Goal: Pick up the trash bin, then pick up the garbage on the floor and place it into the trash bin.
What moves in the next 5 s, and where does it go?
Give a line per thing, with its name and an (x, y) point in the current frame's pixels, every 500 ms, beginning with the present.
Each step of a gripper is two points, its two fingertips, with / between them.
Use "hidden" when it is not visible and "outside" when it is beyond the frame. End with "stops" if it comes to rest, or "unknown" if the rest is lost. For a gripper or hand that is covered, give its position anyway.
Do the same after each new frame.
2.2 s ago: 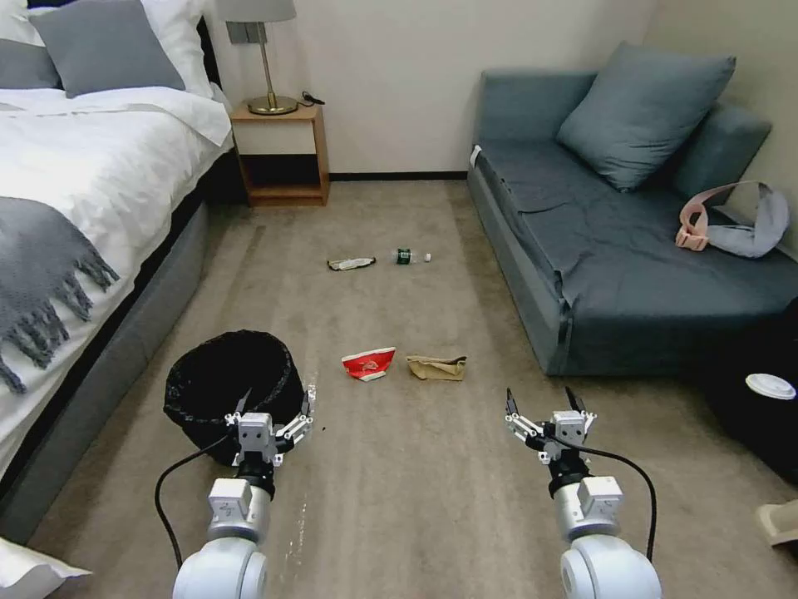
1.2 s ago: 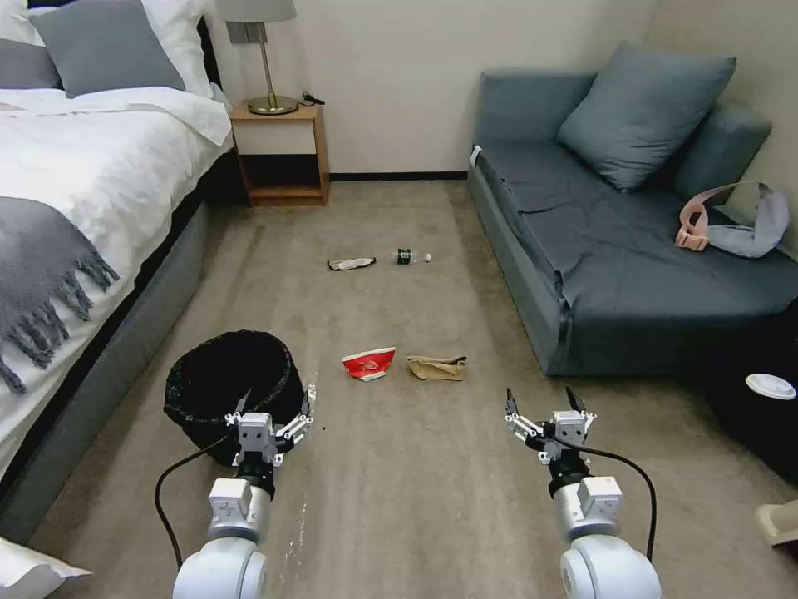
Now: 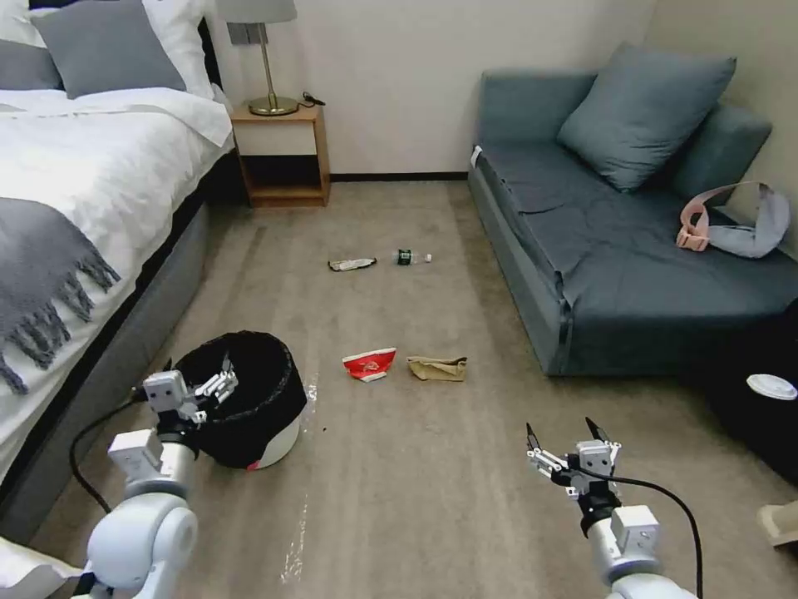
trash bin with black liner: (236, 399) (236, 399) (236, 399) (241, 399) (249, 399) (250, 401) (239, 409) (221, 407) (209, 400) (215, 406) (216, 407)
red and white snack bag: (369, 363) (369, 363) (369, 363) (369, 363) (369, 363) (369, 363) (369, 363) (369, 363) (369, 366) (367, 380) (365, 405)
brown paper bag: (436, 368) (436, 368) (436, 368) (436, 368) (436, 368) (436, 368) (436, 368) (436, 368) (436, 371) (437, 385) (440, 410)
plastic bottle with green label: (410, 257) (410, 257) (410, 257) (410, 257) (410, 257) (410, 257) (410, 257) (410, 257) (410, 258) (411, 265) (411, 277)
white and yellow wrapper: (352, 263) (352, 263) (352, 263) (352, 263) (352, 263) (352, 263) (352, 263) (352, 263) (351, 265) (350, 272) (348, 285)
robot's left gripper: (171, 368)/(231, 359) (142, 377)/(195, 368) (142, 358)/(193, 352) (171, 395)/(215, 387) (187, 394)/(214, 390) (192, 396)/(201, 394) (185, 394)/(192, 393) (155, 371)/(158, 370) (145, 368)/(148, 368) (150, 374)/(153, 374) (152, 377)/(155, 376)
robot's right gripper: (589, 424)/(530, 429) (582, 440)/(525, 445) (586, 438)/(529, 443) (594, 442)/(536, 445) (591, 451)/(534, 454) (585, 451)/(528, 455) (582, 453)/(526, 454) (572, 442)/(517, 443) (573, 442)/(518, 444) (571, 446)/(516, 448) (567, 448)/(513, 451)

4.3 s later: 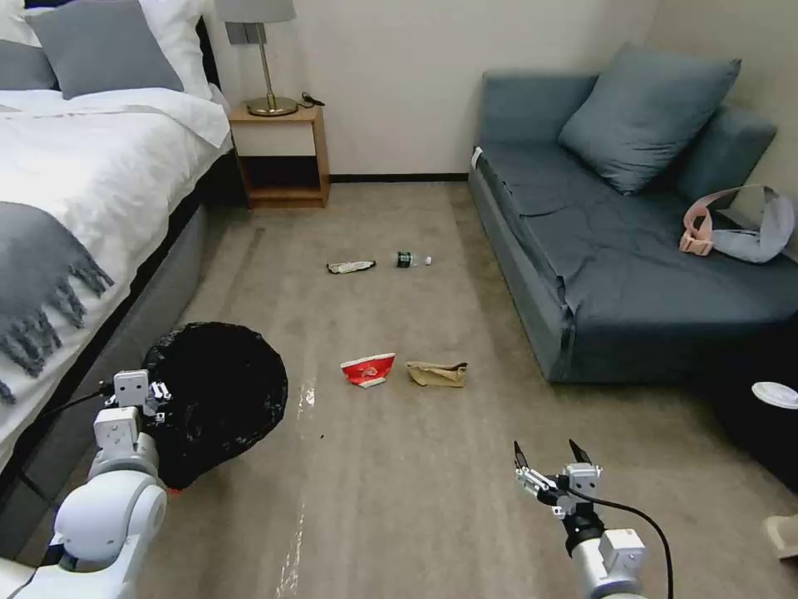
trash bin with black liner: (214, 406) (215, 406) (216, 407) (217, 408) (215, 411) (214, 414) (202, 421) (189, 430) (184, 436) (191, 446) (195, 451)
red and white snack bag: (368, 369) (366, 395) (365, 420) (363, 446) (361, 473) (358, 501) stops
brown paper bag: (436, 374) (439, 400) (441, 425) (444, 451) (447, 478) (450, 505) stops
plastic bottle with green label: (410, 260) (411, 272) (412, 285) (413, 297) (413, 309) (414, 321) stops
white and yellow wrapper: (350, 267) (349, 280) (347, 292) (345, 304) (343, 318) (341, 331) stops
robot's left gripper: (149, 372)/(152, 372) (152, 376)/(155, 375) (152, 375)/(155, 375) (152, 377)/(155, 377) (155, 380)/(158, 379) (152, 381)/(155, 381) (122, 388)/(125, 388) (116, 397)/(120, 397) (116, 404)/(119, 403) (123, 418)/(126, 417) (128, 421)/(131, 420)
robot's right gripper: (572, 445)/(517, 447) (569, 446)/(514, 449) (562, 451)/(509, 454) (559, 456)/(506, 459) (557, 460)/(504, 466) (546, 430)/(498, 447) (493, 379)/(461, 407) (393, 390)/(374, 428) (352, 459)/(339, 507) (363, 480)/(356, 519) (361, 492)/(358, 507)

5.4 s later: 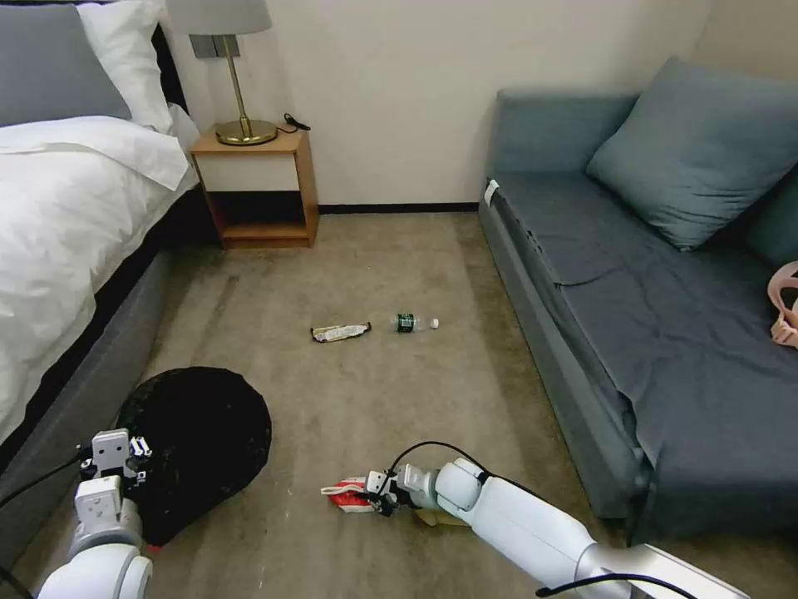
trash bin with black liner: (193, 454) (197, 451) (215, 442) (225, 444) (229, 448) (216, 453) (209, 460) (216, 463) (221, 465) (225, 471) (231, 466)
red and white snack bag: (355, 495) (344, 374) (241, 360) (224, 407) (227, 461) (214, 465) (208, 471) (213, 474) (218, 477) (222, 482) (227, 478)
brown paper bag: (450, 510) (450, 510) (450, 510) hidden (450, 510) (450, 510) (450, 510) (449, 510) (448, 510) (444, 494) (378, 403)
robot's left gripper: (126, 425)/(130, 424) (130, 421)/(134, 420) (153, 406)/(156, 406) (169, 412)/(172, 412) (168, 418)/(171, 417) (154, 423)/(157, 423) (151, 430)/(154, 430) (157, 431)/(160, 431) (161, 434)/(164, 433) (166, 443)/(169, 443) (174, 432)/(177, 432)
robot's right gripper: (359, 495)/(359, 495) (347, 387)/(347, 387) (234, 356)/(234, 356) (247, 417)/(243, 422) (274, 413)/(253, 440) (383, 392)/(359, 431) (443, 467)/(422, 507) (454, 488)/(435, 528) (454, 501)/(446, 520) (452, 504)/(452, 504) (373, 391)/(373, 391)

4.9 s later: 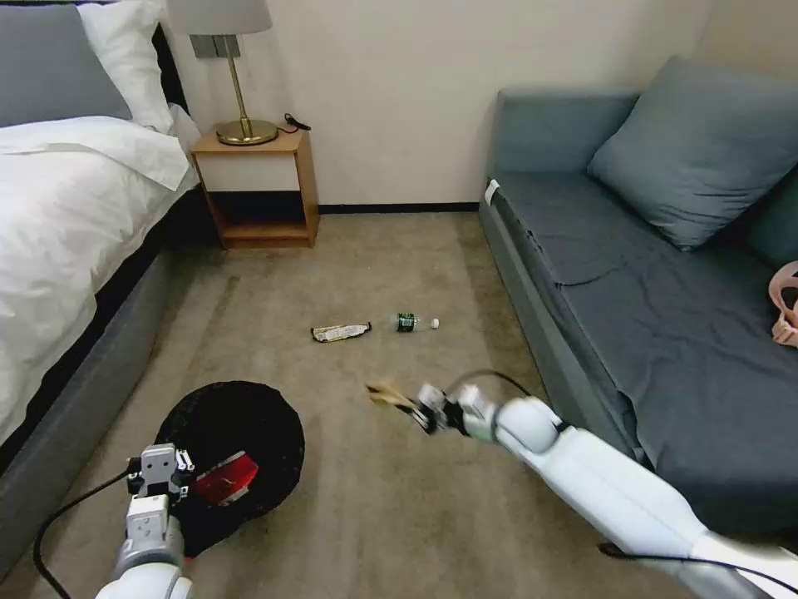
trash bin with black liner: (229, 468) (236, 460) (242, 453) (244, 452) (228, 444) (219, 446) (219, 453) (221, 453) (221, 451) stops
red and white snack bag: (226, 479) (230, 473) (233, 468) (237, 467) (221, 453) stops
brown paper bag: (398, 401) (299, 414) (223, 432) (243, 427) (236, 454) (243, 461) (246, 467) (247, 466) (247, 464) stops
plastic bottle with green label: (414, 323) (414, 323) (414, 323) (414, 323) (414, 323) (414, 323) (414, 323) (414, 330) (414, 339) (414, 351) (415, 370)
white and yellow wrapper: (340, 333) (340, 333) (340, 333) (340, 333) (340, 333) (340, 333) (340, 333) (340, 339) (338, 348) (335, 361) (333, 381)
robot's left gripper: (171, 436)/(173, 435) (181, 420)/(184, 420) (184, 421)/(187, 421) (184, 419)/(187, 419) (167, 413)/(170, 413) (157, 415)/(160, 414) (155, 423)/(159, 422) (156, 422)/(160, 422) (158, 420)/(161, 419) stops
robot's right gripper: (398, 404)/(398, 405) (241, 414)/(240, 414) (231, 439)/(227, 448) (254, 406)/(236, 444) (328, 333)/(296, 367) (443, 363)/(410, 389) (443, 374)/(410, 396) (435, 371)/(402, 394) (428, 370)/(396, 393) (425, 371)/(393, 395) (424, 375)/(392, 399)

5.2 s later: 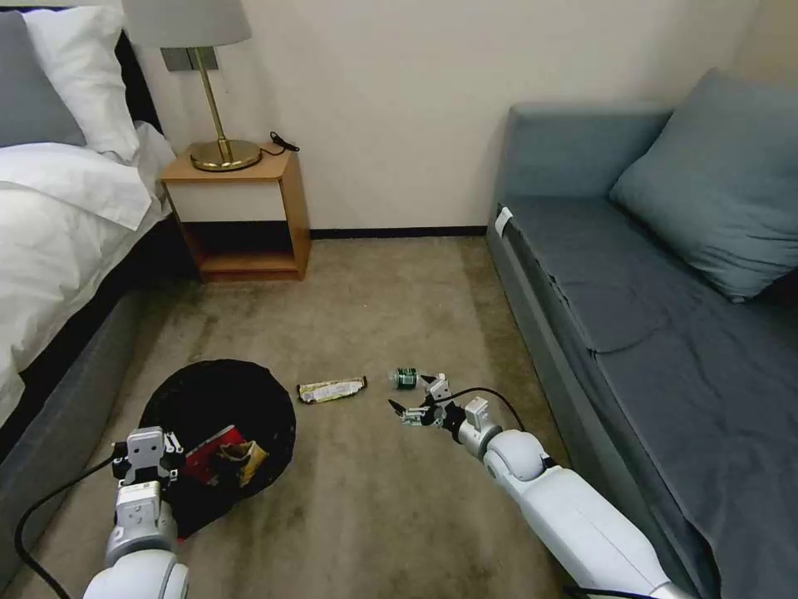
trash bin with black liner: (217, 448) (216, 450) (212, 450) (208, 447) (204, 446) (200, 445) (201, 445) (201, 447) (199, 446) (206, 439) (207, 434)
red and white snack bag: (214, 454) (213, 456) (210, 456) (206, 453) (202, 452) (199, 450) (198, 450) (199, 452) (197, 451) (203, 445) (204, 442)
brown paper bag: (242, 462) (241, 463) (237, 463) (233, 460) (230, 458) (226, 456) (226, 456) (227, 458) (226, 458) (232, 451) (234, 446)
plastic bottle with green label: (415, 378) (417, 408) (419, 439) (420, 454) (420, 454) (420, 454) (420, 454) (415, 445) (371, 413) (263, 387) (203, 393)
white and yellow wrapper: (332, 389) (328, 421) (324, 451) (322, 465) stops
robot's left gripper: (155, 417)/(158, 416) (153, 418)/(157, 418) (153, 424)/(156, 423) (141, 407)/(145, 407) (130, 399)/(133, 398) (139, 412)/(142, 412) (141, 415)/(144, 414) (140, 417)/(143, 416) (137, 418)/(140, 418) (144, 406)/(148, 406) (151, 402)/(154, 401)
robot's right gripper: (424, 378)/(392, 402) (422, 383)/(391, 408) (418, 391)/(388, 417) (406, 375)/(382, 406) (378, 383)/(363, 419) (399, 428)/(391, 467) (413, 434)/(406, 464) (407, 442)/(405, 454) (364, 401)/(361, 408) (249, 387)/(246, 396) (201, 388)/(194, 400)

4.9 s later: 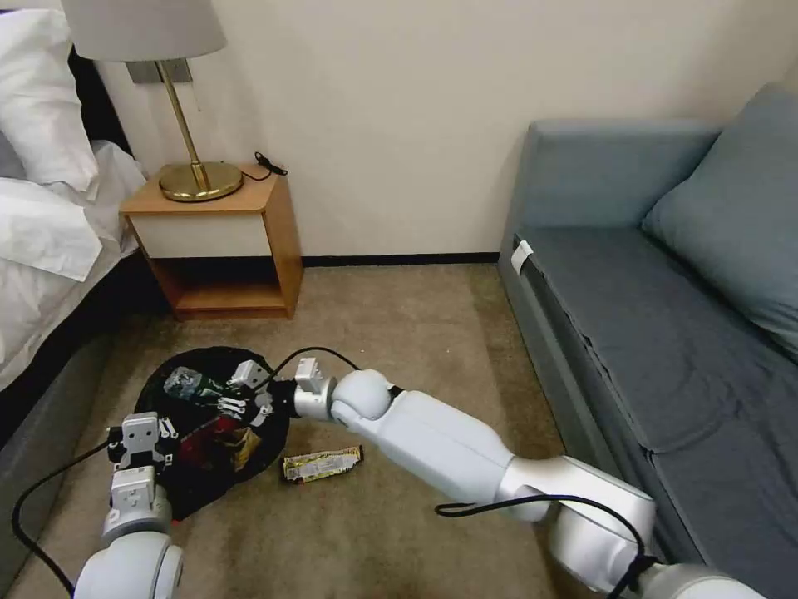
trash bin with black liner: (212, 434) (189, 434) (166, 434) (127, 436) (126, 444) (135, 443) (139, 442) (142, 442) stops
red and white snack bag: (209, 442) (183, 444) (157, 446) (120, 446) (124, 453) (133, 450) (137, 449) (139, 449) stops
brown paper bag: (238, 447) (216, 444) (193, 442) (157, 443) (157, 450) (166, 449) (170, 448) (173, 448) stops
plastic bottle with green label: (206, 391) (195, 404) (183, 417) (148, 417) (148, 424) (157, 422) (160, 421) (163, 421) stops
white and yellow wrapper: (322, 465) (322, 465) (322, 465) (322, 465) (322, 465) (322, 465) (317, 466) (312, 467) (307, 468) stops
robot's left gripper: (150, 402)/(153, 402) (147, 404)/(150, 404) (98, 409)/(102, 408) (40, 409)/(43, 408) (48, 419)/(52, 418) (65, 415)/(69, 415) (68, 413)/(71, 412) (75, 414)/(79, 413) stops
robot's right gripper: (204, 390)/(199, 400) (219, 378)/(199, 410) (251, 353)/(224, 397) (319, 378)/(309, 419) (335, 430)/(333, 473) (361, 434)/(358, 475) (364, 428)/(360, 469) (348, 440)/(345, 482) (342, 439)/(339, 481) (347, 445)/(344, 488) (338, 446)/(335, 486)

